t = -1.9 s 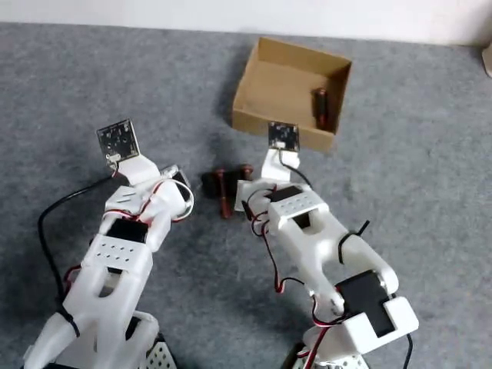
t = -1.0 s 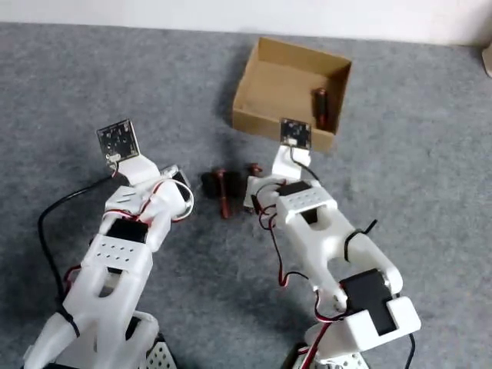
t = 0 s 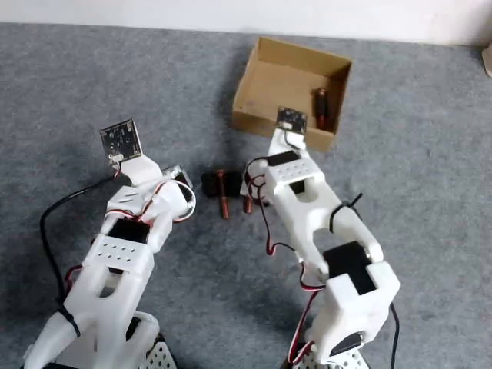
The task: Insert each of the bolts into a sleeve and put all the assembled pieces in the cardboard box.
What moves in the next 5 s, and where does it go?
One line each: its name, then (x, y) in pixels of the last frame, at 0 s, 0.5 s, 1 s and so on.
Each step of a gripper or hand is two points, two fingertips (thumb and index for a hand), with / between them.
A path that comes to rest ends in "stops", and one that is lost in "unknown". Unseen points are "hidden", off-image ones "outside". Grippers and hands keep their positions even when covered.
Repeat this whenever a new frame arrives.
black sleeve: hidden hidden hidden (327, 192) (355, 211) (356, 210) (355, 209) (357, 208) (365, 201) (332, 193) (285, 194)
copper bolt: hidden hidden hidden (289, 209) (289, 209) (289, 209) (287, 213) (284, 218) hidden (249, 178) (231, 162)
left gripper: (162, 178)/(171, 177) (162, 178)/(171, 177) (176, 183)/(187, 181) (224, 194)/(241, 194) (270, 202)/(291, 203) (275, 206)/(298, 204) (276, 211)/(294, 210) (273, 215)/(285, 216) (261, 213)/(272, 216) (246, 190)/(258, 193) (226, 160)/(239, 160)
right gripper: (258, 187)/(277, 191) (256, 189)/(272, 192) (274, 187)/(289, 188) (320, 195)/(335, 195) (347, 213)/(363, 216) (347, 212)/(364, 215) (347, 212)/(364, 215) (348, 210)/(366, 213) (355, 202)/(374, 205) (323, 194)/(342, 195) (276, 197)/(294, 193)

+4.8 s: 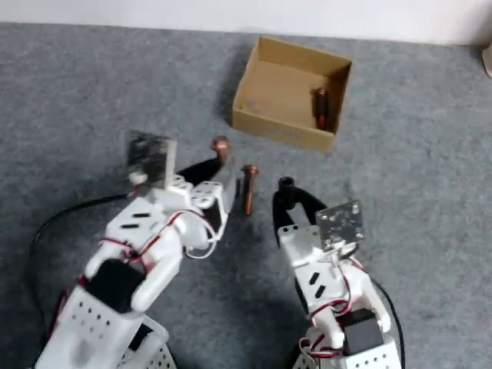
black sleeve: (287, 192) (282, 197) (277, 202) (272, 205) (272, 207) (280, 203) (276, 208) (271, 214) stops
copper bolt: (223, 160) (246, 166) (262, 166) (260, 155) (265, 160) (268, 165) (267, 164) (266, 163) (266, 164) (265, 165) (269, 169)
left gripper: (218, 158)/(231, 158) (242, 164)/(255, 164) (258, 162)/(271, 164) (255, 149)/(268, 149) (259, 153)/(272, 154) (262, 160)/(275, 161) (261, 159)/(274, 159) (260, 157)/(273, 157) (260, 157)/(273, 157) (259, 160)/(272, 159) (263, 164)/(276, 163)
right gripper: (278, 195)/(296, 191) (274, 199)/(291, 195) (269, 203)/(285, 199) (264, 207)/(280, 202) (264, 208)/(280, 203) (272, 205)/(288, 200) (268, 210)/(284, 206) (264, 215)/(280, 211) stops

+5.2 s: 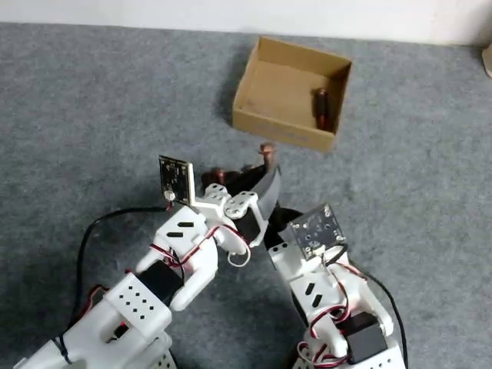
black sleeve: (275, 214) (287, 213) (289, 214) (291, 214) (294, 213) (301, 198) (312, 162) (320, 110) (311, 118) (307, 112) hidden
copper bolt: (270, 170) (281, 194) (290, 209) (292, 210) (295, 210) (302, 195) (312, 158) (320, 105) (311, 114) (307, 104) hidden
left gripper: (264, 165)/(277, 165) (274, 188)/(289, 188) (271, 182)/(314, 221) (250, 164)/(298, 194) (236, 157)/(270, 172) (221, 170)/(228, 171) (187, 188)/(194, 190) (169, 217)/(176, 219) stops
right gripper: (268, 216)/(284, 211) (280, 214)/(296, 208) (281, 214)/(298, 208) (282, 213)/(300, 208) (284, 213)/(303, 208) (291, 199)/(310, 194) (302, 163)/(321, 160) (312, 111)/(328, 110) (304, 118)/(321, 116) (299, 114)/(324, 112) (277, 108)/(307, 102)
hand on the right: outside outside outside outside outside outside outside (384, 366)/(407, 357) (342, 341)/(360, 332) (338, 355)/(345, 327) outside

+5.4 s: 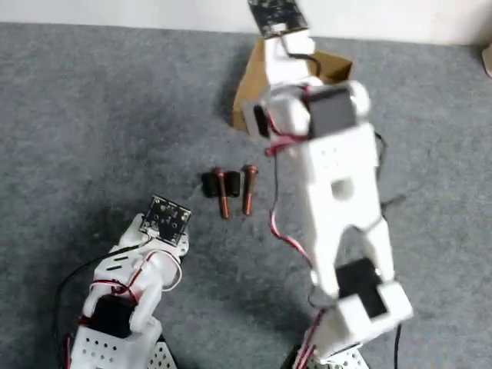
black sleeve: (233, 184) (233, 184) (233, 184) hidden hidden hidden hidden hidden hidden hidden (327, 192)
left gripper: (171, 218)/(178, 221) (146, 202)/(154, 202) (116, 192)/(123, 192) (107, 186)/(114, 186) (106, 184)/(114, 183) (104, 184)/(111, 183) (102, 184)/(109, 182) (100, 184)/(107, 182) (100, 184)/(107, 182) (119, 186)/(133, 183) (183, 187)/(203, 188)
right gripper: (259, 102)/(294, 95) (275, 175)/(314, 164) (237, 209)/(259, 200) (215, 193)/(237, 189) (223, 186)/(245, 184) (223, 186)/(245, 184) (224, 185)/(244, 184) (224, 184)/(244, 184) (225, 185)/(241, 184) (230, 179)/(246, 177) (301, 193)/(319, 191)

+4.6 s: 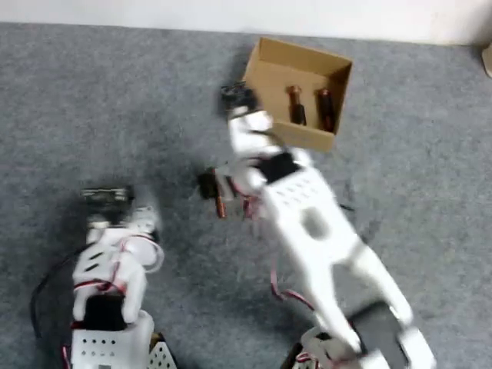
black sleeve: hidden (327, 192) (326, 196) (325, 200) (324, 202) (323, 203) (323, 203) (323, 203) (323, 203) (310, 204) (295, 206)
left gripper: (124, 187)/(140, 183) (198, 187)/(218, 190) (212, 187)/(233, 191) (227, 187)/(247, 192) (236, 188)/(256, 193) (238, 188)/(257, 194) (239, 189)/(259, 194) (246, 192)/(259, 196) (239, 201)/(250, 205) (239, 199)/(251, 203) (242, 193)/(254, 196)
right gripper: (231, 178)/(247, 175) (318, 197)/(337, 195) (317, 200)/(335, 199) (315, 204)/(334, 203) (314, 206)/(333, 205) (314, 206)/(332, 206) (314, 207)/(332, 206) (314, 207)/(332, 206) (314, 207)/(332, 206) (301, 208)/(319, 206) (285, 209)/(303, 206)

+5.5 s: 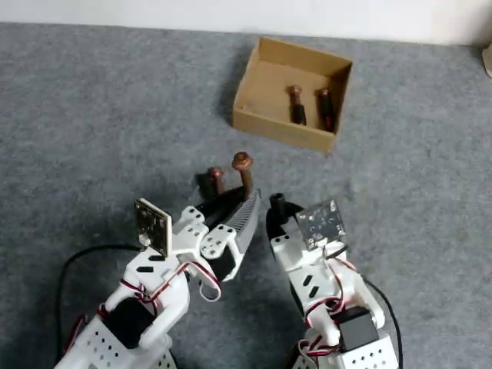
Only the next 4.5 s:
copper bolt: (246, 176) (246, 173) (242, 171) (238, 168) (244, 173) (247, 176) (247, 176) (249, 184) (256, 209) (256, 208)
black sleeve: (279, 208) (277, 208) (267, 211) (254, 215) (262, 211) (260, 213) (262, 211) (261, 212) stops
left gripper: (244, 188)/(258, 190) (246, 186)/(260, 187) (243, 183)/(257, 184) (238, 181)/(253, 181) (244, 185)/(259, 186) (247, 188)/(263, 189) (247, 189)/(261, 191) (247, 189)/(269, 196) (246, 188)/(292, 210) (245, 188)/(291, 209)
right gripper: (270, 211)/(288, 205) (268, 211)/(286, 205) (258, 213)/(275, 207) (247, 216)/(262, 208) (255, 214)/(271, 205) (253, 216)/(269, 208) (255, 214)/(271, 204) (254, 214)/(270, 205) (249, 215)/(266, 205) (248, 214)/(266, 204)

